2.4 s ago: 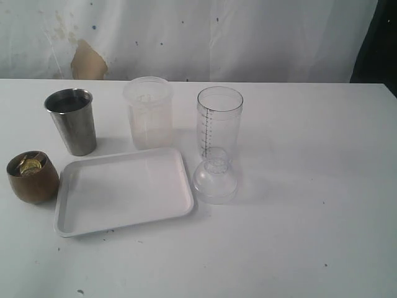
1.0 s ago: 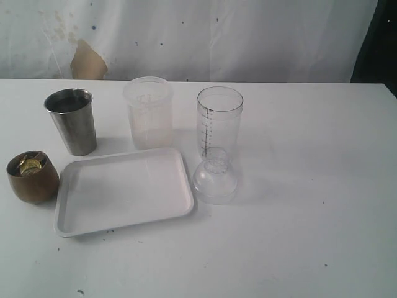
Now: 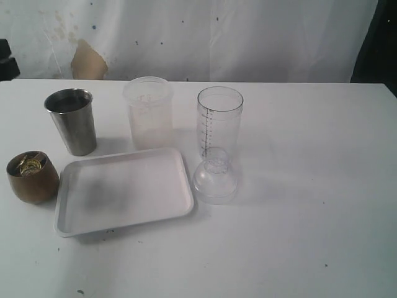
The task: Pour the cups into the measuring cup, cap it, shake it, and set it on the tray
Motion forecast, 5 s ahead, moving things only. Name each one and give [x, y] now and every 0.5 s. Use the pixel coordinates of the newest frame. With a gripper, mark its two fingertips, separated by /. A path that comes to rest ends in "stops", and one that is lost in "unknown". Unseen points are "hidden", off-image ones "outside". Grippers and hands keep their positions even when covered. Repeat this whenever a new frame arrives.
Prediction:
wooden cup: [33, 178] [33, 178] [33, 178] [33, 177] [32, 177] [32, 168] [37, 129] [101, 68] [166, 57] [190, 64] [193, 62]
gold and brown pieces: [30, 168] [30, 168] [30, 168] [30, 168] [30, 168] [29, 158] [34, 119] [104, 56] [171, 46] hidden hidden
robot's left gripper: outside/[12, 50] outside/[44, 118] [3, 159]/[51, 161] [12, 177]/[58, 179] [15, 173]/[60, 175] [22, 162]/[60, 163] [11, 106]/[53, 111] [101, 42]/[138, 61] [175, 36]/[198, 69] [201, 43]/[204, 85] [206, 40]/[197, 80]

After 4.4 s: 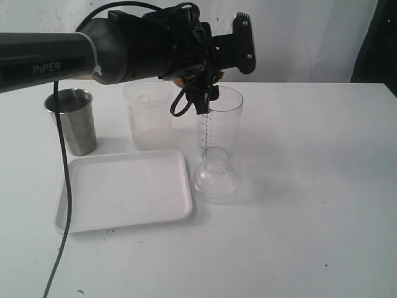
wooden cup: [189, 65] [192, 63] [195, 61] [196, 57] [198, 52] [199, 54] [199, 60] [193, 47] [160, 19] [69, 26] [28, 93]
gold and brown pieces: hidden hidden [219, 151] [218, 134] [218, 143] stops
robot's left gripper: [204, 47]/[209, 88] [204, 39]/[198, 81] [211, 44]/[192, 80] [218, 45]/[195, 79] [225, 41]/[200, 73] [223, 49]/[193, 75] [226, 55]/[196, 80] [223, 53]/[193, 78] outside/[188, 28] [55, 10]/[98, 19] [11, 113]/[53, 112]

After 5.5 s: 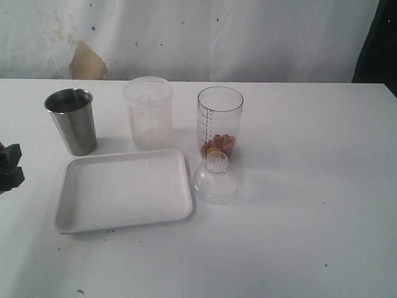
wooden cup: [0, 169] [0, 182] [1, 197] [2, 210] stops
steel cup: [73, 121] [73, 121] [73, 121] [73, 121] [73, 121] [73, 121] [73, 121] [73, 121] [72, 109] [69, 83] [66, 57]
robot's left gripper: outside/[17, 148] outside/[27, 169] outside/[24, 187] outside/[32, 193] outside/[19, 150] outside/[57, 98] [40, 117]/[89, 122] [56, 114]/[100, 118] [59, 111]/[102, 115] [66, 107]/[99, 111] [52, 38]/[91, 47]

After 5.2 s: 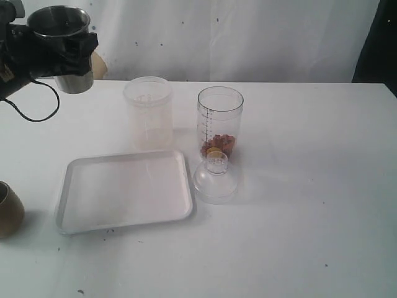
steel cup: [65, 48] [108, 58] [149, 63] [173, 66] [168, 64] [169, 65] [169, 66] [176, 66] [178, 64] [179, 54] [180, 43]
translucent plastic container: [150, 114] [150, 114] [150, 114] [150, 114] [144, 114] stops
robot's left gripper: [54, 26]/[94, 36] [100, 41]/[139, 55] [140, 49]/[178, 65] [165, 47]/[201, 64] [164, 44]/[197, 68] [164, 45]/[197, 70] [165, 45]/[197, 71] [175, 43]/[205, 74] [175, 41]/[203, 74] [179, 31]/[205, 66] [179, 14]/[206, 52]

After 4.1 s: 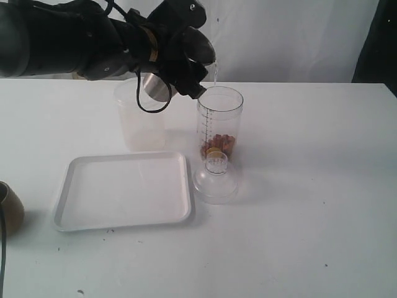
steel cup: [179, 63] [179, 52] [180, 45] [181, 54] [180, 53] [180, 52] [180, 51] [180, 50] [183, 49] [158, 44] [86, 32]
robot's left gripper: [176, 40]/[204, 73] [180, 20]/[207, 56] [179, 14]/[205, 52] [182, 27]/[205, 65] [182, 25]/[203, 65] [184, 23]/[202, 64] [185, 21]/[201, 63] [186, 20]/[201, 63] [186, 19]/[201, 63] [170, 17]/[206, 40] outside/[122, 1]

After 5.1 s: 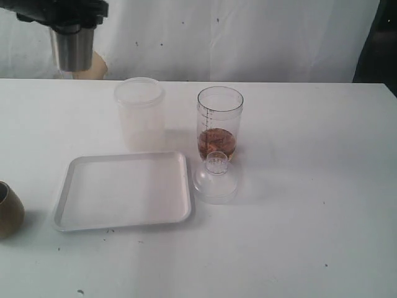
steel cup: [72, 30] [57, 52] [41, 59] [23, 43] [20, 45] [39, 73] [58, 101] [65, 112] [63, 113] stops
robot's left gripper: [58, 13]/[101, 18] [42, 33]/[77, 36] [18, 58]/[56, 56] outside/[13, 25] outside/[40, 12] [25, 47]/[64, 51] [52, 85]/[84, 90] [58, 99]/[88, 104] [42, 100]/[80, 107] [24, 112]/[66, 120] outside

